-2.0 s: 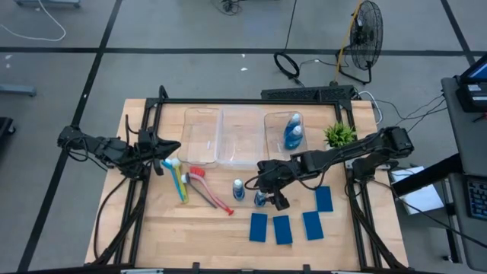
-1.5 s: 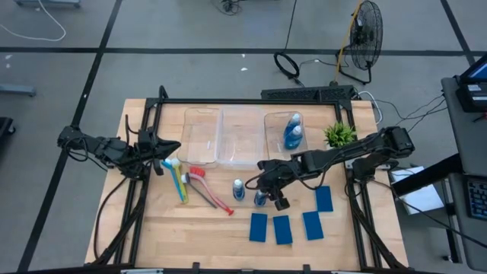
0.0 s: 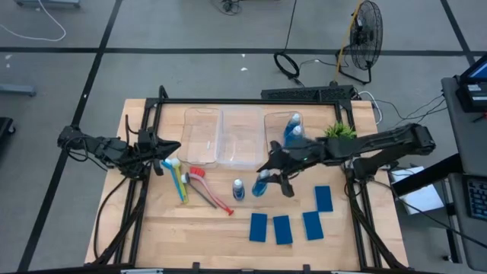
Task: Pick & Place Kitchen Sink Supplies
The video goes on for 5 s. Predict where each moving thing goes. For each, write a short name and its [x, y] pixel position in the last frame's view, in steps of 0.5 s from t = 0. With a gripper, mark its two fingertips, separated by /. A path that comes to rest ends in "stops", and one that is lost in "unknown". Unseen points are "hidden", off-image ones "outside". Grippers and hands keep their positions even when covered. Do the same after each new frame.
blue dish soap bottle: [260, 184] [268, 161] [275, 139] [283, 122] [290, 116] [292, 119] [292, 131] [293, 143] [292, 147] stops
robot's right gripper: [259, 181]/[258, 174] [273, 158]/[273, 151] [281, 131]/[284, 125] [289, 114]/[294, 110] [299, 108]/[305, 105] [298, 111]/[304, 107] [296, 129]/[301, 126] [296, 135]/[302, 132] [294, 137]/[300, 134] [293, 138]/[298, 135] [290, 140]/[295, 136]

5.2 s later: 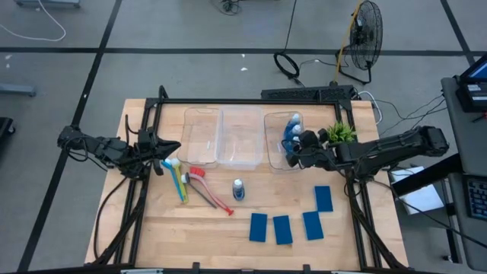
robot's right gripper: [290, 139]/[295, 135] [290, 138]/[295, 134] [290, 139]/[295, 136] [290, 139]/[295, 136] [289, 140]/[297, 135] [292, 136]/[301, 129] [289, 138]/[295, 129] [282, 157]/[282, 147] [273, 177]/[272, 166] [264, 188]/[262, 175] [258, 189]/[256, 176]

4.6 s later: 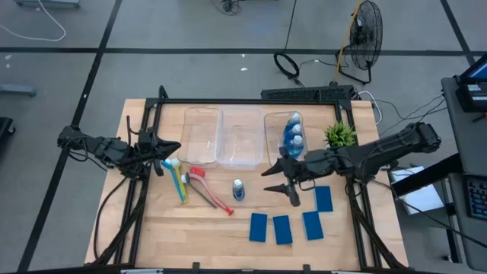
blue dish soap bottle: [238, 190] [238, 190] [238, 190] [238, 190] [238, 190] [238, 190] [237, 189] [237, 190] [237, 189] [237, 183] [244, 178]
robot's right gripper: [264, 188]/[262, 175] [256, 187]/[254, 175] [253, 182]/[251, 170] [244, 184]/[242, 173] [238, 185]/[237, 174] [234, 188]/[233, 178] [234, 187]/[233, 177] [234, 187]/[233, 181] [232, 186]/[231, 180] [238, 178]/[237, 170] [247, 172]/[246, 164]

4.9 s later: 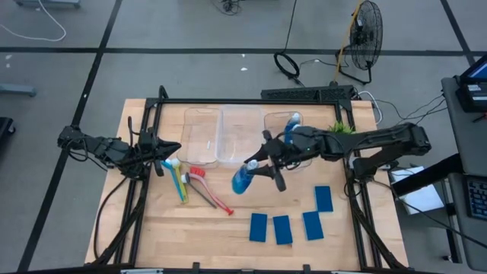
blue dish soap bottle: [243, 178] [244, 178] [244, 170] [256, 147] [276, 135] [289, 140] [294, 150] [295, 154] [296, 156] stops
robot's right gripper: [247, 172]/[245, 164] [248, 172]/[246, 165] [247, 163]/[247, 156] [261, 136]/[263, 130] [282, 122]/[286, 117] [290, 127]/[295, 124] [296, 137]/[301, 135] [294, 141]/[300, 138] stops

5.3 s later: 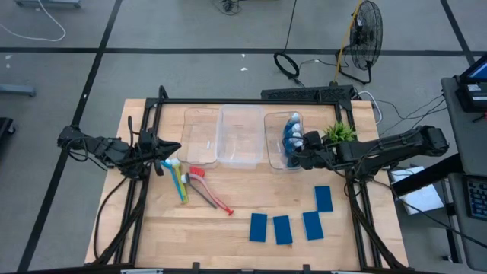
robot's right gripper: [292, 146]/[299, 143] [291, 148]/[300, 144] [292, 145]/[299, 141] [288, 157]/[290, 151] [293, 179]/[292, 174] [298, 193]/[296, 190] [296, 206]/[295, 205] [302, 218]/[302, 218] [302, 217]/[302, 217] stops

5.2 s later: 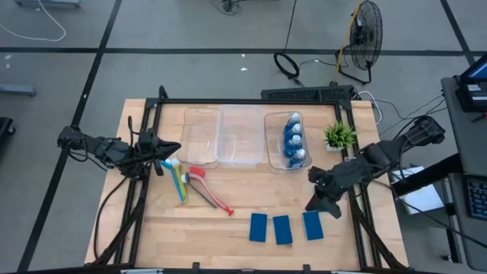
robot's right gripper: [306, 210]/[306, 210] [320, 201]/[320, 201] [320, 206]/[323, 204] [323, 208]/[331, 202] [323, 206]/[336, 199] [317, 208]/[331, 200] [312, 213]/[325, 206] [312, 214]/[324, 207] [309, 217]/[321, 210] stops

